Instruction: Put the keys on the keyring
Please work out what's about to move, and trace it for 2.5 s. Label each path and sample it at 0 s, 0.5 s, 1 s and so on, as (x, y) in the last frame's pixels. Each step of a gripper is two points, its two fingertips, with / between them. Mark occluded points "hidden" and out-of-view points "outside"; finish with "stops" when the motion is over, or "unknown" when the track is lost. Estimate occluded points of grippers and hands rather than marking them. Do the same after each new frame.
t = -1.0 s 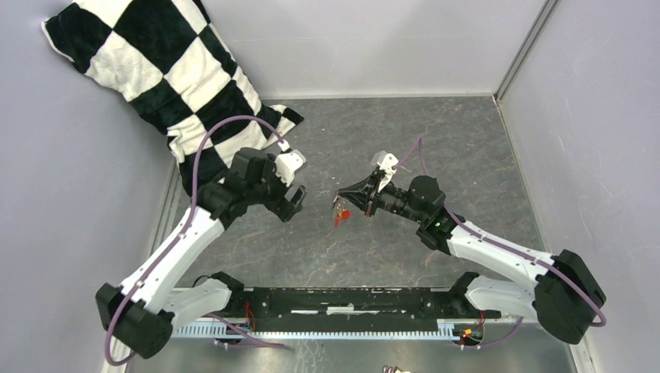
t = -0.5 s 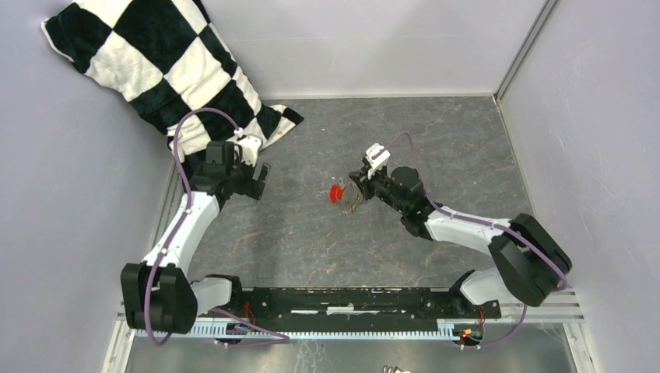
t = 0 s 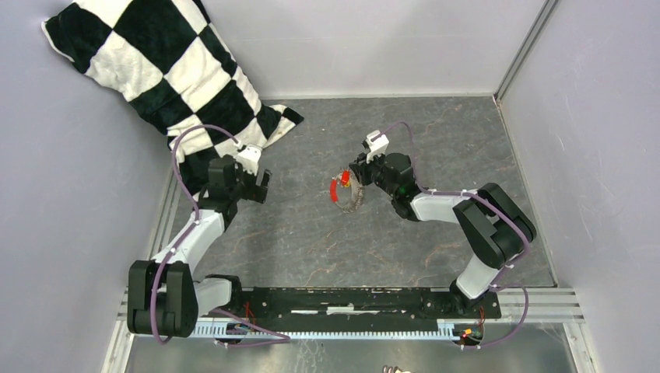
robot's right gripper: (351, 164)/(355, 161) (392, 184)/(420, 179) (435, 188)/(465, 193) (451, 181)/(481, 188) (460, 175)/(490, 187) (462, 174)/(492, 185)

